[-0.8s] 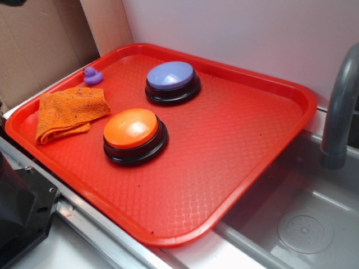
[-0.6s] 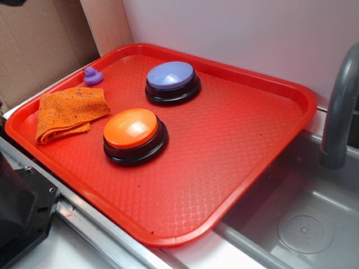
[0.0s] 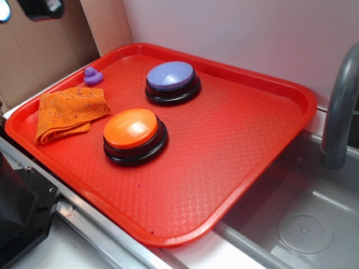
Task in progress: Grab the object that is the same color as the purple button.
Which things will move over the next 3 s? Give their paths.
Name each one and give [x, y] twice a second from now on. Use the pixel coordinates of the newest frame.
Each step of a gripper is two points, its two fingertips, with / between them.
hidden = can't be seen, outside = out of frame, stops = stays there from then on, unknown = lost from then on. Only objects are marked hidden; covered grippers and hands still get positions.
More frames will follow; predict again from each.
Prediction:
purple rubber duck: [93, 76] [92, 76] [88, 78] [84, 79] [91, 77] [89, 55] [88, 23]
robot's right gripper: outside/[41, 15] [27, 38]/[73, 26] [50, 63]/[83, 45] [60, 79]/[89, 63] [76, 82]/[102, 67] [71, 80]/[93, 71] [84, 24]/[108, 21]

